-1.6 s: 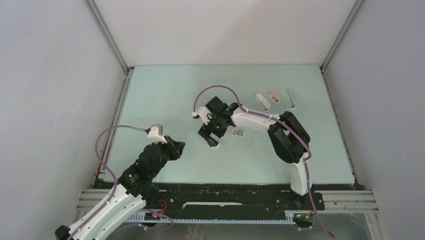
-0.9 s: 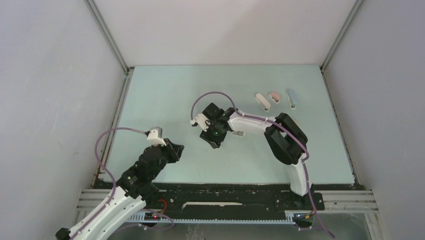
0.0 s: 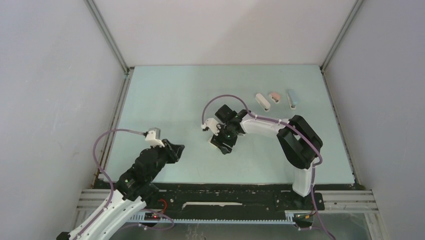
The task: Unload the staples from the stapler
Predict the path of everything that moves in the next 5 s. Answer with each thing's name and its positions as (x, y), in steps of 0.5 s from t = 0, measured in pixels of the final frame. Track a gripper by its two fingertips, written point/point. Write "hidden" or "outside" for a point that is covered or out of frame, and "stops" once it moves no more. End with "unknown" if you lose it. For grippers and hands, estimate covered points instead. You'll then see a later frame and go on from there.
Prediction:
small white staple box sleeve: (214, 143) (214, 143) (214, 143) (217, 143) (231, 145) (250, 144) hidden hidden hidden (250, 146) (250, 146)
robot's left gripper: (180, 146)/(183, 145) (178, 146)/(183, 145) (174, 145)/(183, 144) (173, 145)/(183, 144) (174, 146)/(184, 145) (179, 144)/(189, 143) (183, 145)/(193, 144) (184, 144)/(194, 144) (183, 143)/(196, 143) stops
robot's right gripper: (224, 153)/(227, 144) (214, 148)/(218, 137) (212, 148)/(216, 138) (213, 144)/(215, 140) (230, 149)/(231, 146) (253, 146)/(254, 142) (251, 146)/(251, 141) (248, 153)/(246, 140) (247, 151)/(246, 135) (244, 125)/(251, 112) (240, 126)/(247, 121)

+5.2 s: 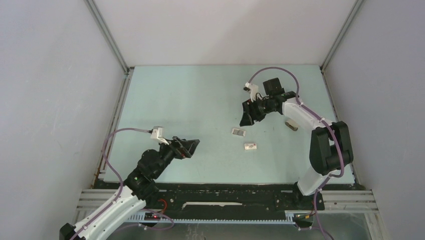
small tray of grey staples: (238, 132) (238, 132) (238, 132) (238, 132) (237, 132) (226, 143) (217, 154) stops
robot's left gripper: (186, 140)/(198, 140) (186, 139)/(198, 140) (182, 143)/(195, 142) (181, 144)/(194, 143) (181, 144)/(194, 143) (176, 143)/(190, 142) (171, 140)/(185, 140) (174, 140)/(188, 141) (198, 140)/(211, 150) (202, 136)/(212, 154) (203, 146)/(209, 163)
robot's right gripper: (240, 125)/(246, 121) (239, 133)/(243, 120) (236, 134)/(238, 119) (237, 137)/(239, 126) (238, 134)/(239, 130) (226, 145)/(226, 141) (218, 160)/(217, 152) (221, 156)/(220, 143) (243, 140)/(242, 127) (250, 145)/(249, 129) (250, 145)/(250, 128)

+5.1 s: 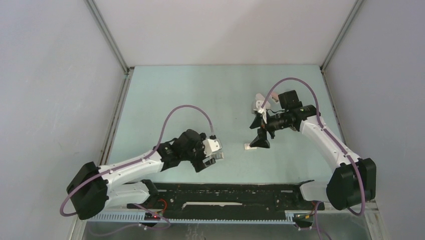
small tray of grey staples: (216, 156) (218, 156) (222, 157) (224, 155) (230, 153) (231, 153) (226, 153) stops
robot's left gripper: (203, 148)/(209, 164) (212, 148)/(216, 161) (214, 152)/(217, 164) (215, 155)/(217, 159) (223, 153)/(224, 158) (222, 142)/(229, 156) (214, 141)/(224, 156) (217, 146)/(225, 160) (220, 151)/(225, 160) stops
robot's right gripper: (250, 145)/(250, 128) (251, 144)/(252, 127) (252, 143)/(253, 127) (253, 142)/(254, 126) (255, 142)/(257, 125) (258, 141)/(260, 125) (258, 142)/(260, 126) (258, 143)/(259, 127) (257, 144)/(259, 129) (254, 152)/(252, 135) (253, 152)/(250, 138)

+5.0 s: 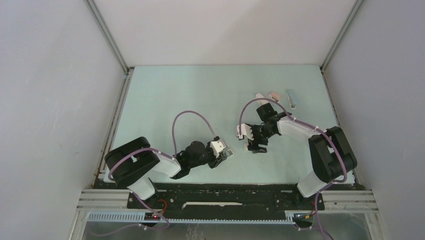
small tray of grey staples: (226, 153) (227, 153) (228, 153) (230, 153) (232, 154) (235, 154) stops
robot's left gripper: (223, 151)/(227, 157) (223, 151)/(228, 159) (225, 153)/(228, 158) (226, 152)/(229, 158) (229, 153)/(231, 158) (232, 153)/(234, 158) (234, 152)/(236, 157) (234, 152)/(237, 157) stops
robot's right gripper: (253, 152)/(250, 138) (253, 153)/(250, 140) (252, 151)/(250, 141) (251, 152)/(248, 145) (249, 154)/(247, 146) (254, 153)/(252, 143) (253, 152)/(252, 146) stops

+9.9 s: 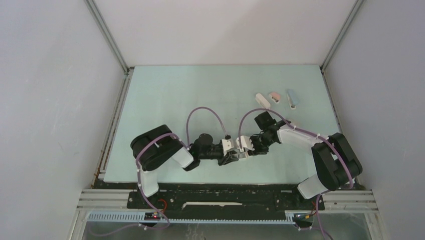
robot's left gripper: (238, 154)/(239, 159) (237, 156)/(238, 161) (237, 156)/(238, 161) (237, 154)/(238, 159) (238, 154)/(239, 158) (236, 153)/(238, 157) (236, 152)/(238, 156) (237, 152)/(239, 156) (233, 147)/(239, 158) (219, 137)/(229, 149) (199, 137)/(215, 143)
robot's right gripper: (253, 155)/(251, 150) (251, 156)/(249, 151) (251, 157)/(249, 152) (251, 157)/(248, 152) (250, 158)/(248, 152) (250, 156)/(248, 151) (249, 156)/(247, 151) (249, 156)/(247, 151) (248, 159)/(245, 145) (254, 155)/(252, 140) (257, 151)/(259, 138)

